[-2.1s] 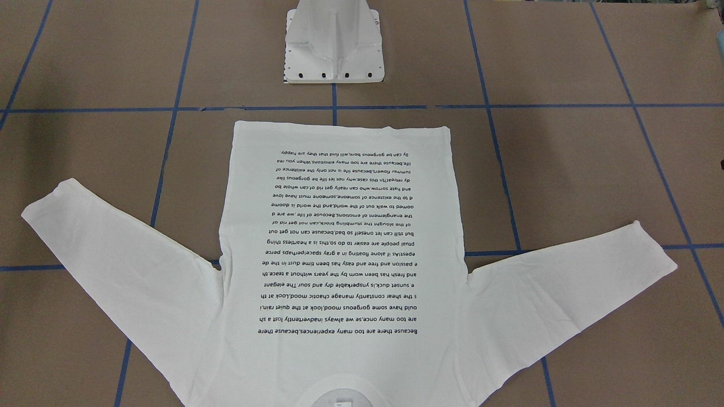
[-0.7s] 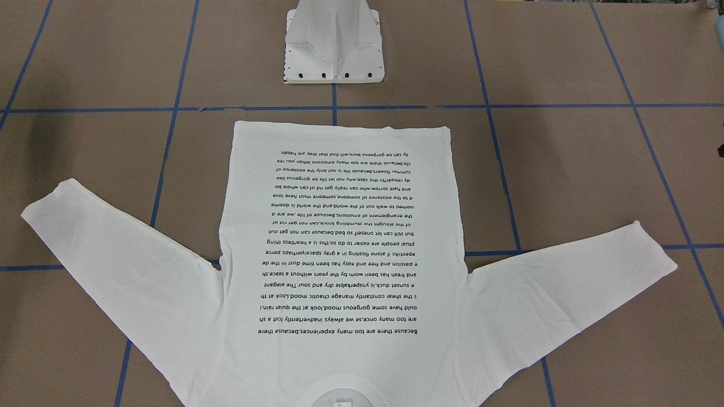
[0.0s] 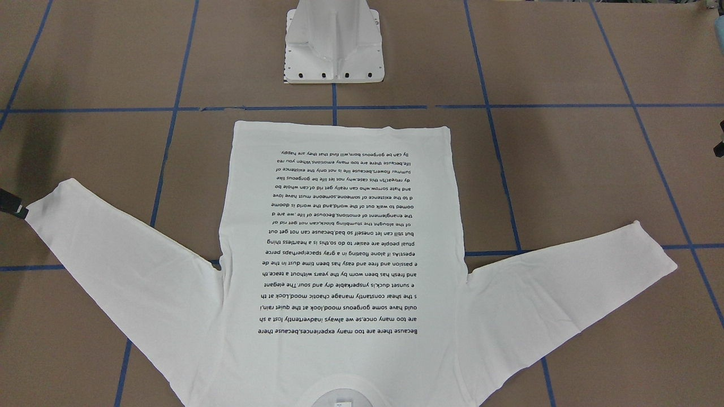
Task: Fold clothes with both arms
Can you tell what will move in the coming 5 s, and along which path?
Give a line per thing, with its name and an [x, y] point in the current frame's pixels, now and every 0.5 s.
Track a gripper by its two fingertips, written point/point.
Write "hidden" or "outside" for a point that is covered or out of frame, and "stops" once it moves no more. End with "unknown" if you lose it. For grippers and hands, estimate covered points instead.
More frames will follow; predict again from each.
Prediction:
white long-sleeved shirt: [345, 282] [345, 282] [345, 282] [346, 282] [354, 282] [365, 283] [377, 285] stops
robot's left gripper: outside/[716, 155] outside/[716, 154] outside/[716, 154] outside/[716, 154] outside/[715, 151] outside/[715, 150] outside/[715, 148] outside/[714, 148] outside/[714, 149] outside/[685, 156] [701, 181]/[659, 170]
robot's right gripper: [24, 216]/outside [39, 216]/[10, 212] [38, 215]/[23, 213] [39, 212]/[38, 211] [90, 227]/[89, 226] [205, 248]/[204, 247] [323, 244]/[321, 243] [407, 231]/[406, 231] [420, 232]/[419, 232] [436, 243]/[424, 240] [434, 246]/[393, 235]

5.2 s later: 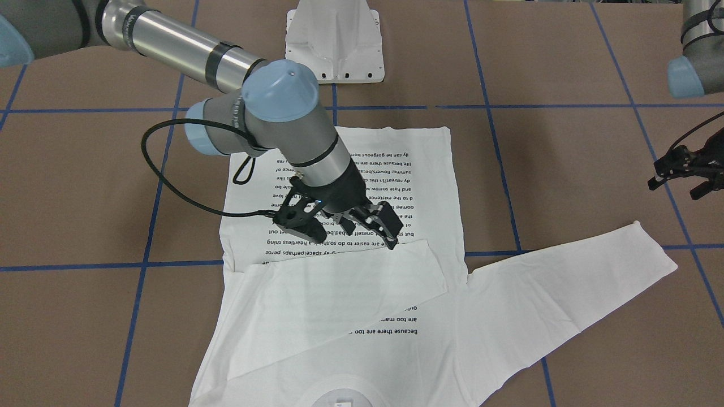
white long-sleeved shirt: [381, 284] [381, 284] [381, 284] [381, 284] [381, 284] [381, 284] [380, 284] [375, 283] [362, 282] [349, 279] [339, 276]
robot's left gripper: [690, 196]/[650, 187] [669, 220]/[637, 215] [639, 221]/[613, 218] [637, 221]/[613, 218] [646, 225]/[623, 223] [641, 226]/[630, 225] [635, 226]/[634, 226] [618, 233]/[618, 233] [509, 258]/[509, 257] [328, 260]/[328, 260] [252, 236]/[252, 236]
robot's right gripper: [394, 245]/[354, 233] [308, 248]/[274, 233] [290, 252]/[259, 235] [289, 252]/[258, 235] [290, 250]/[259, 234] [289, 247]/[258, 231] [287, 246]/[256, 230] [267, 239]/[238, 224] [200, 248]/[173, 230] [144, 252]/[120, 234] [135, 253]/[111, 234]

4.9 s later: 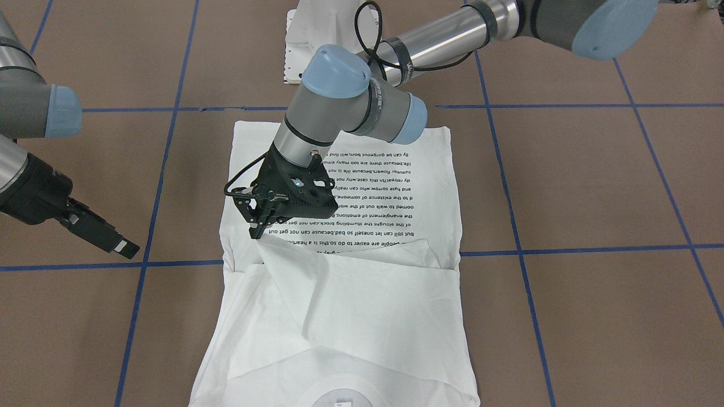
robot's left gripper: [255, 238]/[255, 237] [246, 229]/[245, 229] [258, 227]/[229, 224] [315, 222]/[279, 215] [400, 216]/[366, 207] [422, 216]/[389, 207] [422, 216]/[389, 207] [423, 216]/[390, 208] [425, 216]/[392, 208] [446, 195]/[417, 193] [465, 151]/[441, 151]
robot's right gripper: [136, 253]/[113, 235] [127, 250]/[104, 232] [131, 247]/[108, 229] [189, 203]/[161, 193] [253, 137]/[223, 129] [258, 127]/[236, 117] [249, 130]/[229, 119] [246, 127]/[235, 121] [241, 120]/[241, 120] [238, 115]/[238, 115] [238, 115]/[238, 115]

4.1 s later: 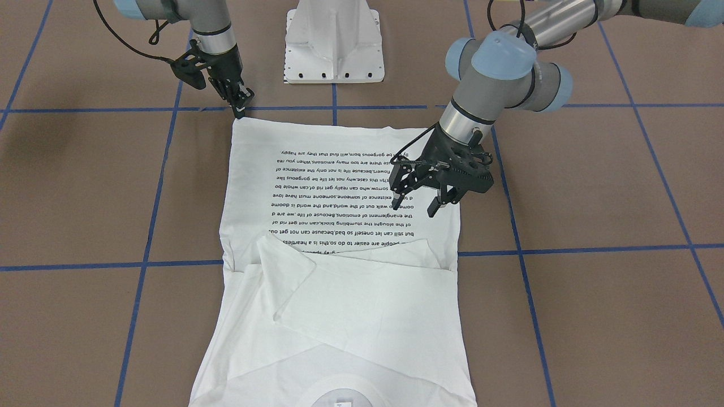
white long-sleeved shirt: [338, 275] [338, 274] [338, 274] [338, 274] [338, 274] [338, 274] [337, 272] [334, 269] [331, 258] [328, 242] [330, 251]
robot's left gripper: [427, 216]/[395, 209] [455, 184]/[427, 182] [461, 144]/[438, 145] [451, 131]/[431, 134] [451, 131]/[433, 134] [450, 132]/[435, 135] [444, 132]/[439, 133] [435, 123]/[435, 123] [421, 101]/[420, 101] [408, 70]/[407, 70] [415, 72]/[415, 72]
robot's right gripper: [240, 119]/[240, 119] [238, 115]/[238, 115] [238, 115]/[238, 115] [238, 115]/[238, 115] [238, 115]/[238, 115] [238, 115]/[238, 115] [239, 115]/[238, 115] [236, 113]/[236, 112] [230, 95]/[230, 95] [221, 81]/[220, 81] [221, 84]/[221, 83]

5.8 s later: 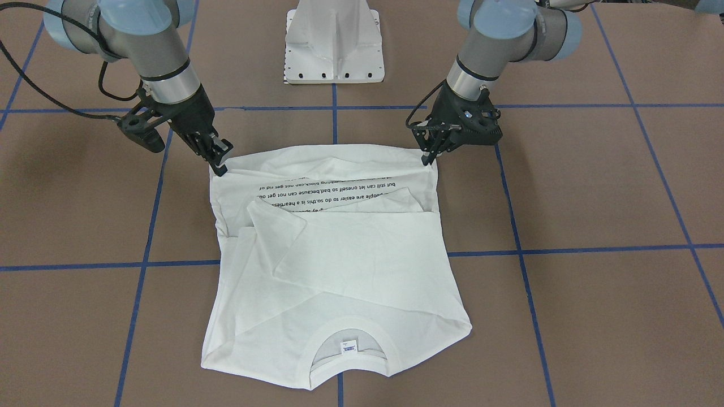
white long-sleeved shirt: [333, 268] [336, 277] [337, 285] [338, 288] stops
robot's left gripper: [425, 163]/[424, 163] [454, 212]/[454, 212] [473, 257]/[472, 257] [479, 293]/[478, 293] [476, 309]/[475, 309] [478, 311]/[473, 312] [488, 315]/[479, 316] [488, 310]/[477, 311] [489, 308]/[479, 310] stops
robot's right gripper: [223, 173]/[223, 173] [212, 236]/[212, 236] [205, 291]/[205, 291] [200, 323]/[200, 323] [192, 334]/[191, 334] [197, 336]/[194, 334] [213, 322]/[189, 301] [215, 247]/[195, 225] [227, 228]/[210, 207] [228, 226]/[213, 209] [225, 218]/[224, 217]

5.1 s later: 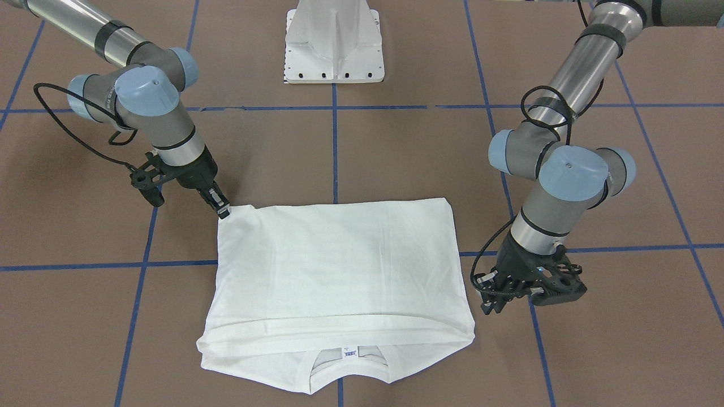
white long-sleeved shirt: [338, 291] [313, 264] [289, 231] [269, 184] [264, 171] [264, 171] [264, 171] [271, 178] [289, 194] [306, 210] [317, 219]
robot's left gripper: [494, 310]/[484, 312] [491, 304]/[480, 306] [465, 257]/[454, 257] [431, 198]/[418, 199] [407, 152]/[387, 155] [392, 152]/[373, 157] [391, 163]/[374, 168] [389, 169]/[384, 170] [401, 189]/[401, 189] [419, 263]/[418, 263] [408, 326]/[407, 326]
robot's right gripper: [225, 217]/[224, 217] [211, 187]/[210, 187] [214, 101]/[213, 100] [222, 43]/[219, 42] [232, 54]/[207, 33] [237, 104]/[210, 81] [236, 117]/[209, 93] [236, 117]/[210, 93] [236, 117]/[210, 93] [236, 119]/[210, 95] [241, 129]/[215, 106]

